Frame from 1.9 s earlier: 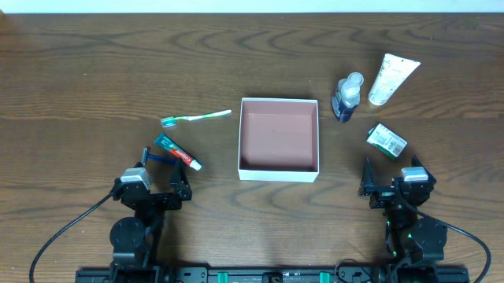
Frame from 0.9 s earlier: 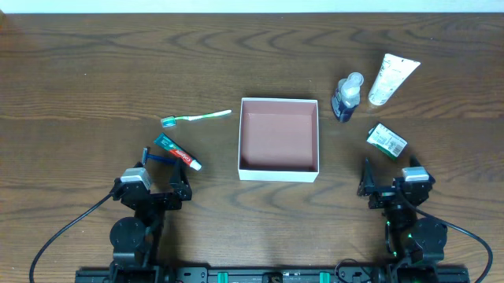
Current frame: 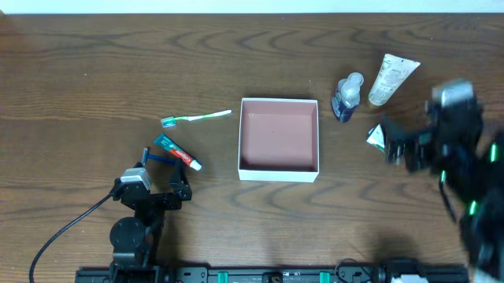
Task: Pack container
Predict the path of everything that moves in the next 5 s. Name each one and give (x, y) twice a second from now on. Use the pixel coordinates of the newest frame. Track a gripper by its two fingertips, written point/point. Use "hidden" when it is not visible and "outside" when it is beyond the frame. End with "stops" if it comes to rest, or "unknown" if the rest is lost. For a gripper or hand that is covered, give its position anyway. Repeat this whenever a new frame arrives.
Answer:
white lotion tube: (391, 79) (391, 79) (391, 79) (391, 79) (390, 77) (388, 75) (413, 61) (414, 72) (329, 95) (302, 98) (292, 96)
robot's right gripper: (380, 111)/(433, 93) (385, 75)/(432, 66) (407, 62)/(445, 61) (396, 65)/(421, 62) (398, 67)/(403, 66) (403, 66)/(403, 66) (432, 52)/(432, 52) (429, 67)/(429, 67) (334, 83)/(334, 83) (299, 87)/(299, 87) (293, 79)/(293, 79)

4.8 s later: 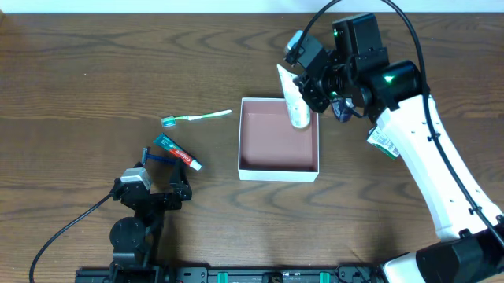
white lotion tube: (294, 97) (290, 95) (289, 96) (288, 98) (287, 99) (273, 90) (255, 86) (244, 93) (245, 97) stops
robot's right gripper: (294, 80)/(294, 80) (290, 81)/(290, 81) (286, 83)/(286, 83) (283, 86)/(287, 80) (286, 84)/(286, 84) (275, 74)/(275, 74) (260, 72)/(260, 72) (242, 80)/(242, 80) (238, 88)/(242, 74) (241, 79)/(247, 66) (262, 93)/(267, 84)

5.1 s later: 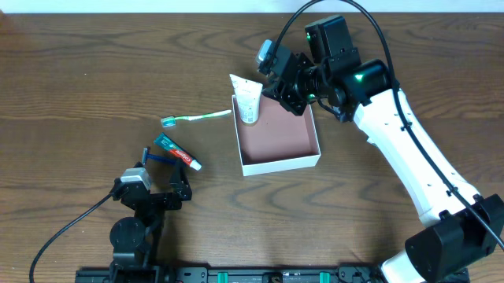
robot's right gripper: (263, 93)/(268, 84) (261, 96)/(265, 88) (257, 88)/(260, 81) (259, 85)/(263, 77) (258, 86)/(264, 75) (257, 93)/(267, 79) (279, 106)/(294, 90) (300, 141)/(302, 140) (306, 158)/(306, 158) (305, 152)/(305, 152) (308, 154)/(308, 154)

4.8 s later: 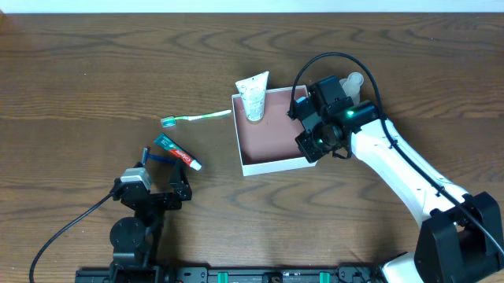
robot's right gripper: (304, 147)/(304, 147) (311, 160)/(311, 160) (307, 158)/(307, 158) (309, 166)/(309, 166) (300, 139)/(319, 130) (353, 80)/(381, 80) (348, 75)/(373, 78) (345, 79)/(358, 81) (345, 84)/(355, 85) (351, 89)/(361, 88) (350, 71)/(360, 68)

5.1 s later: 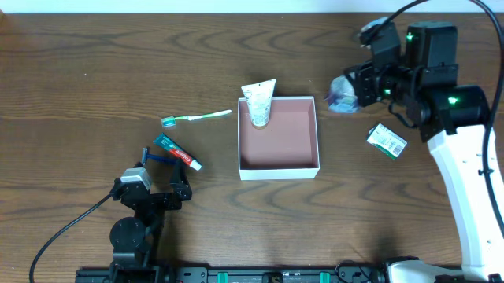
blue soap pump bottle: (346, 93) (314, 110) (303, 105) (297, 98) (288, 97) (287, 104) (287, 107) stops
robot's right gripper: (342, 71)/(351, 67) (299, 76)/(305, 72) (289, 72)/(295, 68) (285, 66)/(291, 63) (272, 67)/(278, 63) (271, 76)/(277, 73) (269, 83)/(282, 75) (268, 83)/(283, 74) (271, 83)/(290, 73) (283, 91)/(304, 85) (302, 90)/(315, 87)

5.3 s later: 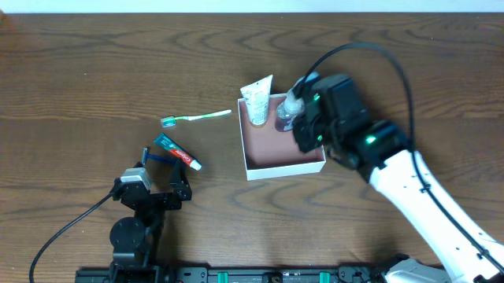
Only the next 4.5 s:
robot's right gripper: (293, 126)/(295, 125) (286, 144)/(286, 144) (285, 138)/(285, 138) (284, 122)/(284, 122) (284, 119)/(284, 119) (269, 142)/(274, 138) (326, 142)/(353, 135) (384, 140)/(418, 158) (375, 107)/(415, 112) (365, 124)/(403, 119)

